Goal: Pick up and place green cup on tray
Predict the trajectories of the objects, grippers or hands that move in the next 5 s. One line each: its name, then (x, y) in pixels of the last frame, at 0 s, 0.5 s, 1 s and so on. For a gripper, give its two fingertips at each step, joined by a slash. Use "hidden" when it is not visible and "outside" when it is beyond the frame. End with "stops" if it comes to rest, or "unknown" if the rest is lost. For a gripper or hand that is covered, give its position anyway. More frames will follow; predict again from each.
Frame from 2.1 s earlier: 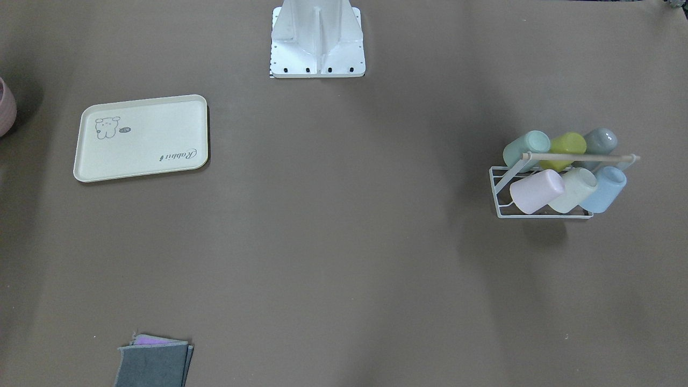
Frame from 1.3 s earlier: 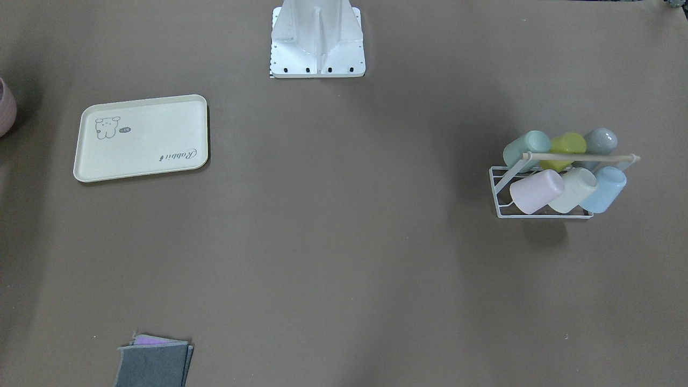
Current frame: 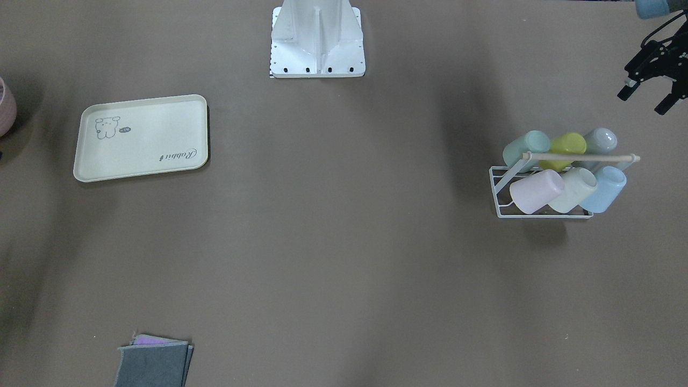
robot's left gripper: (657, 113)/(623, 100) (648, 92)/(615, 78) (642, 88)/(609, 74) (620, 104)/(585, 93) (604, 99)/(569, 87) (595, 97)/(557, 87) (564, 96)/(527, 84) (554, 95)/(516, 83) (542, 100)/(506, 89) (533, 98)/(497, 87) (538, 95)/(502, 93)
robot's right gripper: outside (31, 154)/outside (49, 155)/(10, 157) (69, 160)/(32, 160) (88, 159)/(52, 159) (94, 157)/(61, 157) (93, 156)/(68, 156) (93, 156)/(72, 156) (92, 157)/(75, 157) stops

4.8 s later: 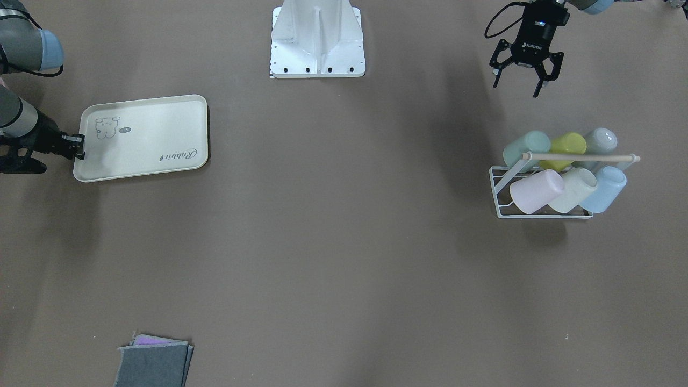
cream rabbit tray: (142, 138) (142, 138) (142, 138) (141, 140) (141, 144) (147, 147) (152, 150) (154, 153) (157, 155) (176, 160) (217, 169)
robot's left gripper: (534, 97)/(497, 90) (538, 91)/(512, 96) (531, 89)/(528, 101) (518, 95)/(533, 105) (512, 97)/(537, 105) (511, 98)/(540, 105) (499, 107)/(528, 114) (501, 114)/(530, 120) (510, 121)/(540, 125) (506, 124)/(536, 127) (502, 126)/(532, 129)
robot's right gripper: (89, 158)/(78, 157) (88, 158)/(79, 158) (88, 158)/(80, 158) (86, 158)/(82, 158) (86, 159)/(83, 159) (89, 162)/(86, 162) (96, 163)/(94, 163) (93, 164)/(91, 165) (85, 160)/(83, 160) (93, 164)/(91, 164) (135, 174)/(133, 175)

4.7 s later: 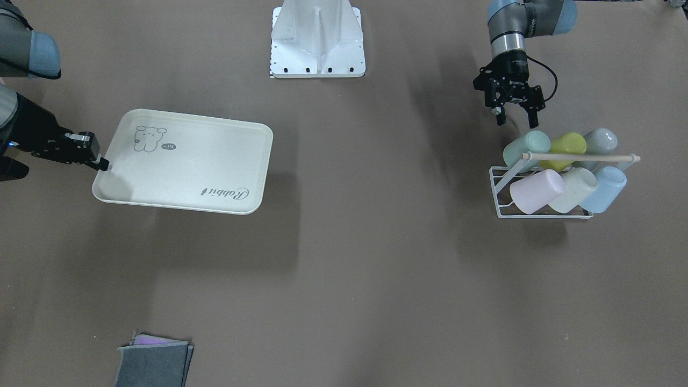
cream rabbit tray: (184, 161) (232, 172) (281, 183) (306, 183) (322, 178) (338, 173) (340, 175) stops
robot's left gripper: (503, 125)/(533, 128) (504, 128)/(534, 130) (508, 133)/(538, 134) (507, 134)/(537, 135) (504, 136)/(533, 137) (504, 139)/(531, 140) (508, 142)/(536, 142) (509, 146)/(537, 146) stops
robot's right gripper: (102, 166)/(100, 167) (152, 180)/(149, 180) (204, 198)/(202, 198) (251, 190)/(249, 191) (272, 183)/(270, 184) (274, 189)/(272, 189) (279, 189)/(268, 191) (256, 188)/(221, 195) (180, 197)/(144, 204) (100, 184)/(62, 191) (37, 158)/outside

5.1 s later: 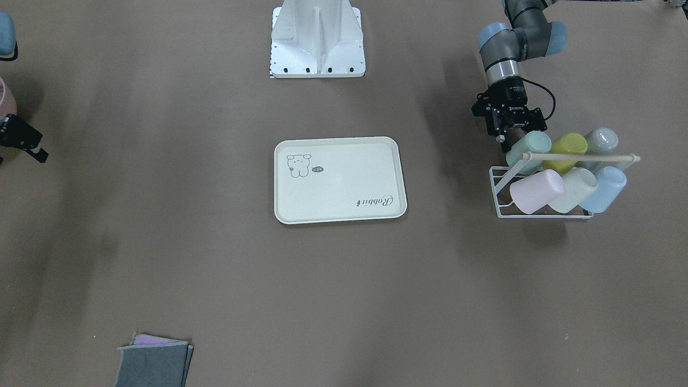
robot's right gripper: (26, 157)/outside outside outside outside outside outside outside outside stops

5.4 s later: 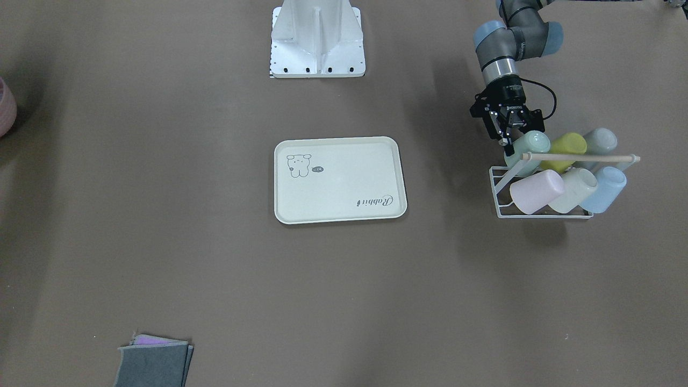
green cup: (528, 149) (534, 143) (540, 137) (547, 131) (551, 122) (555, 114) (552, 109) (543, 107) (521, 103) (490, 97) (458, 108)
robot's left gripper: (512, 155)/(536, 153) (511, 152)/(535, 150) (517, 147)/(541, 146) (530, 136)/(555, 135) (534, 126)/(559, 127) (538, 115)/(562, 119) (547, 102)/(552, 114) (549, 101)/(527, 113) (543, 92)/(511, 100) (508, 96)/(476, 98) (474, 106)/(443, 105)

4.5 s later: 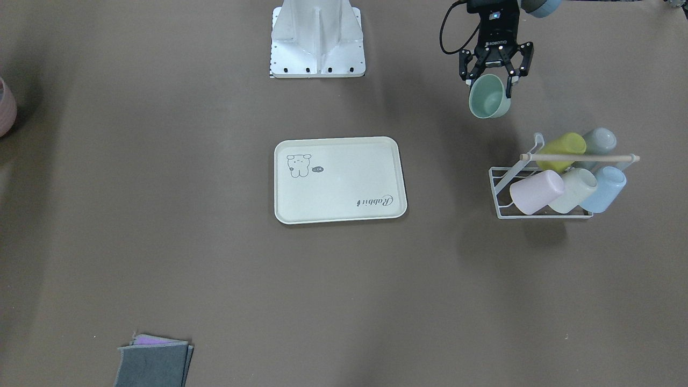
green cup: (489, 97) (457, 108) (425, 120) (403, 144) (381, 168) (362, 185) (352, 190) stops
robot's left gripper: (507, 97)/(475, 99) (473, 107)/(442, 105) (439, 123)/(411, 119) (417, 140)/(389, 136) (391, 174)/(362, 170) (376, 187)/(346, 184) (368, 191)/(337, 189) (367, 189)/(334, 187) (367, 188)/(333, 186) (368, 184)/(330, 180) (372, 171)/(332, 164)

